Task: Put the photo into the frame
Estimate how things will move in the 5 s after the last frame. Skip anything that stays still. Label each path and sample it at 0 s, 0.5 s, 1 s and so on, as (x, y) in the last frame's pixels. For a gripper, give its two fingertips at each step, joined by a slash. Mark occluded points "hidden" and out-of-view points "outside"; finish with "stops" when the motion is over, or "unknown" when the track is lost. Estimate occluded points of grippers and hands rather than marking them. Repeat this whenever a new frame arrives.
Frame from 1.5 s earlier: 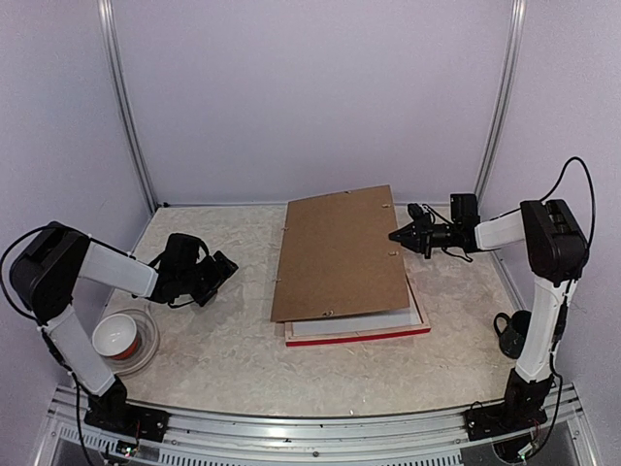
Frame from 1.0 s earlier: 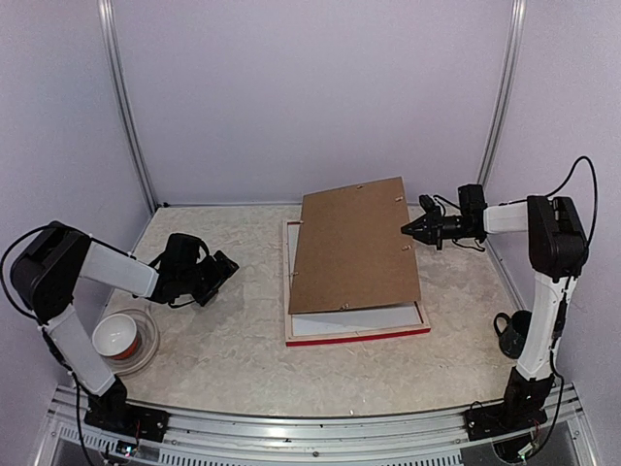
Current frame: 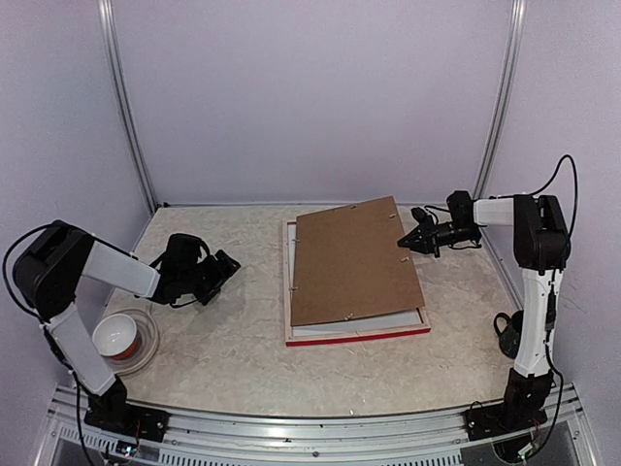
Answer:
robot's left gripper: (219, 288)/(239, 266) (221, 287)/(240, 265) (267, 268)/(287, 249) (291, 273)/(313, 259) (288, 282)/(311, 268) (275, 279)/(297, 263) (275, 282)/(296, 265) (281, 265)/(303, 248) (291, 260)/(316, 246) (292, 262)/(317, 249) (281, 276)/(305, 262)
robot's right gripper: (399, 246)/(399, 246) (398, 249)/(398, 249) (397, 248)/(397, 248) (395, 249)/(395, 249) (395, 259)/(395, 259) (399, 251)/(399, 251) (403, 248)/(404, 255) (412, 247)/(426, 259) (418, 235)/(444, 246) (374, 257)/(402, 254) (357, 300)/(387, 277)

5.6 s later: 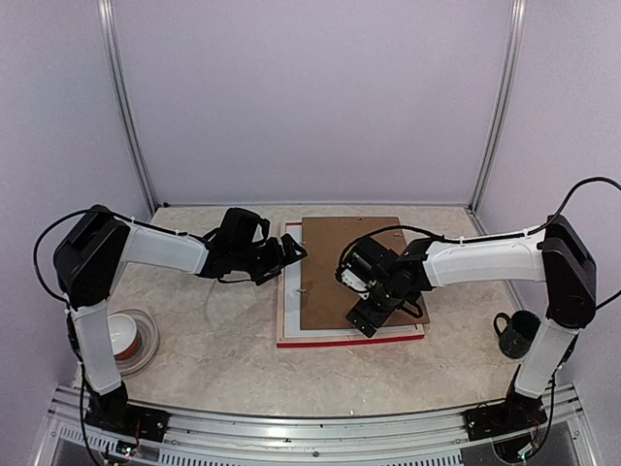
robot's left gripper: (280, 271)/(305, 254) (278, 271)/(303, 253) (278, 271)/(303, 253) (278, 271)/(303, 253) (280, 271)/(305, 254) (296, 257)/(321, 239) (298, 265)/(329, 254) (296, 274)/(329, 266) (295, 286)/(328, 279) (298, 289)/(330, 281) (298, 291)/(331, 283)
robot's right gripper: (357, 326)/(382, 296) (359, 328)/(383, 297) (358, 324)/(383, 293) (356, 322)/(382, 292) (353, 316)/(380, 287) (365, 281)/(399, 266) (398, 258)/(431, 260) (406, 256)/(437, 262) (410, 251)/(439, 260) (407, 256)/(434, 266) (403, 266)/(429, 277)

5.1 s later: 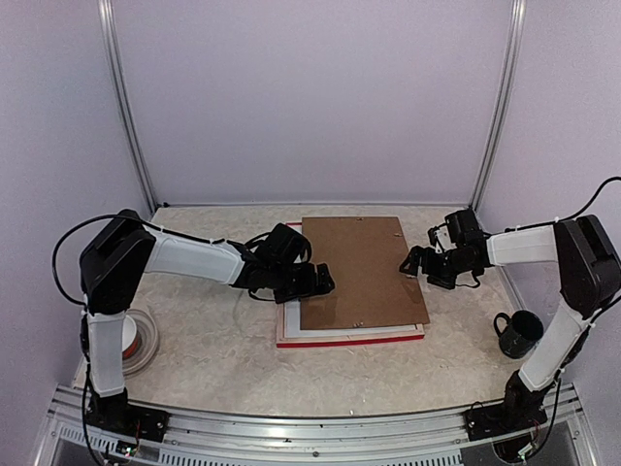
robot's left gripper: (300, 294)/(333, 287) (299, 296)/(333, 291) (301, 293)/(336, 288) (305, 293)/(339, 287) (306, 281)/(339, 273) (284, 208)/(314, 198) (292, 226)/(320, 219) (299, 240)/(327, 235) (302, 247)/(330, 242) (301, 248)/(332, 246) (301, 249)/(332, 248)
robot's right gripper: (401, 268)/(428, 279) (400, 268)/(425, 279) (399, 267)/(425, 279) (399, 267)/(424, 279) (398, 267)/(424, 279) (398, 268)/(423, 279) (395, 269)/(420, 280) (393, 271)/(418, 282) stops

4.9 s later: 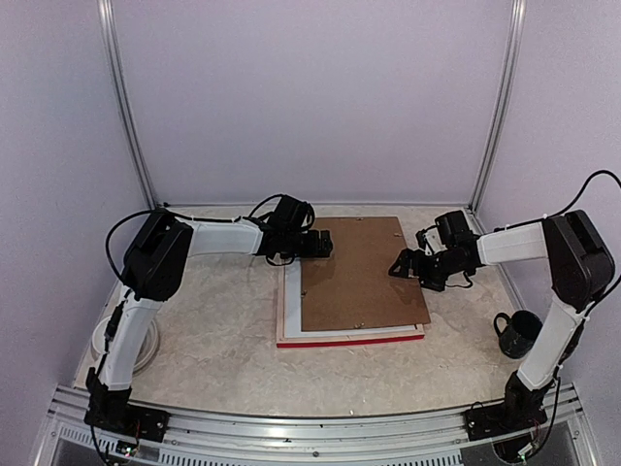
brown backing board: (358, 273) (352, 274) (350, 274) (349, 275) (349, 275) (348, 275) (346, 276) stops
robot's left gripper: (301, 249)/(332, 248) (294, 252)/(326, 250) (294, 248)/(325, 244) (283, 244)/(315, 238) (269, 239)/(299, 229) (271, 239)/(300, 228) (272, 244)/(301, 232) (273, 245)/(302, 233) (275, 248)/(304, 237) (279, 254)/(308, 243) (280, 253)/(309, 242)
robot's right gripper: (389, 272)/(415, 283) (382, 275)/(409, 282) (380, 278)/(408, 284) (384, 263)/(414, 269) (379, 241)/(409, 248) (376, 237)/(404, 244) (370, 240)/(398, 246) (362, 243)/(390, 248) (366, 248)/(395, 253) (367, 259)/(396, 263) (366, 262)/(395, 266)

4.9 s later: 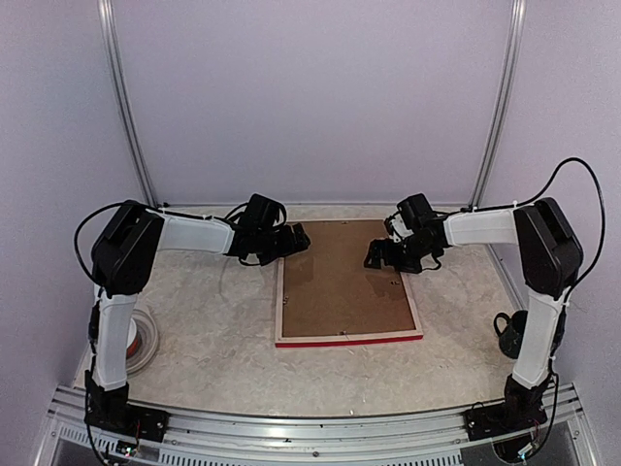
brown backing board: (343, 278) (343, 278) (343, 278) (343, 278) (343, 278) (343, 278) (343, 278) (343, 278) (343, 278) (343, 280) (343, 291)
red wooden picture frame: (343, 281) (343, 281) (343, 281) (343, 281) (343, 281) (343, 281) (343, 281) (343, 281) (343, 281) (343, 283) (343, 294)
robot's left gripper: (280, 254)/(309, 243) (288, 225)/(317, 215) (300, 212)/(325, 204) (306, 214)/(328, 204) (306, 231)/(330, 222) (302, 237)/(327, 229) (299, 196)/(324, 192) (289, 218)/(311, 214) (286, 223)/(308, 217) (283, 224)/(304, 216) (287, 217)/(307, 208)
robot's right gripper: (365, 265)/(394, 269) (369, 259)/(399, 263) (369, 253)/(400, 257) (367, 255)/(398, 259) (368, 250)/(399, 253) (374, 246)/(406, 249) (378, 264)/(411, 267) (376, 275)/(409, 278) (353, 320)/(384, 306) (331, 350)/(358, 330) (333, 372)/(355, 349)

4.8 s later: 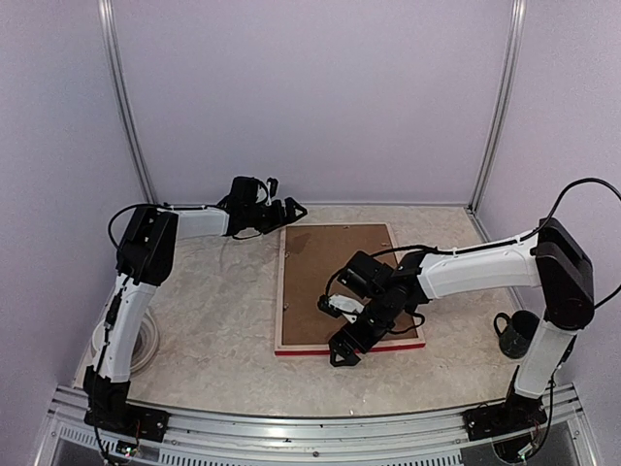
brown backing board: (343, 284) (342, 295) (341, 297) (342, 299) (347, 305) stops
red wooden picture frame: (343, 287) (342, 298) (341, 300) (342, 302) (347, 308) stops
robot's left gripper: (285, 222)/(305, 213) (297, 205)/(316, 199) (304, 226)/(322, 224) (298, 230)/(316, 232) (297, 237)/(314, 241) (298, 237)/(313, 237) (302, 223)/(317, 223) (304, 240)/(320, 243) (304, 240)/(320, 243) (304, 244)/(318, 248) (301, 248)/(317, 250)
robot's right gripper: (332, 365)/(357, 343) (332, 383)/(352, 358) (341, 308)/(371, 286) (364, 265)/(398, 250) (359, 231)/(391, 222) (343, 244)/(372, 236) (359, 260)/(389, 253) (360, 242)/(391, 238) (361, 244)/(392, 240) (359, 249)/(390, 245) (353, 271)/(382, 265)

